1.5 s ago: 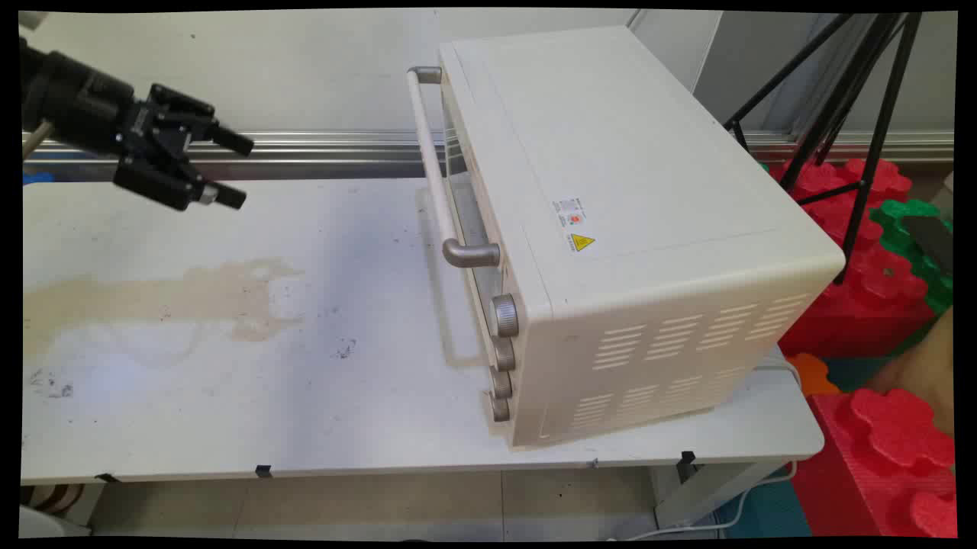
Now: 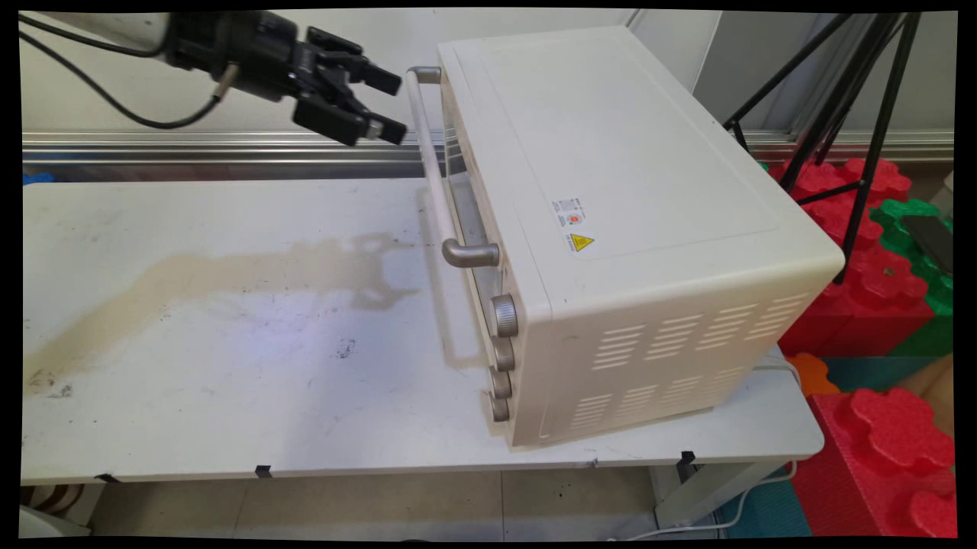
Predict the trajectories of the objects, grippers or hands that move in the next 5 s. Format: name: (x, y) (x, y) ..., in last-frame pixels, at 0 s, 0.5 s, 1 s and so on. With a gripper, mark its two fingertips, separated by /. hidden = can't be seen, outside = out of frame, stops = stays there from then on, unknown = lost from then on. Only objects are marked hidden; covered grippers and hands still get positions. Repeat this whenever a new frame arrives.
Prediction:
glass oven door with handle: (464, 215) (464, 215) (464, 215) (464, 215) (463, 217) (448, 219) (428, 229) (408, 239) (395, 250) (389, 262) (383, 273)
black robot gripper: (398, 85)/(405, 134) (431, 96)/(437, 143) (455, 117)/(458, 142) (459, 139)/(455, 149) (458, 149)/(455, 159) (436, 168)/(432, 177) (398, 190)/(394, 199) (358, 212)/(354, 221) (332, 231)/(329, 240) (320, 246)/(317, 254) (307, 261)/(304, 269)

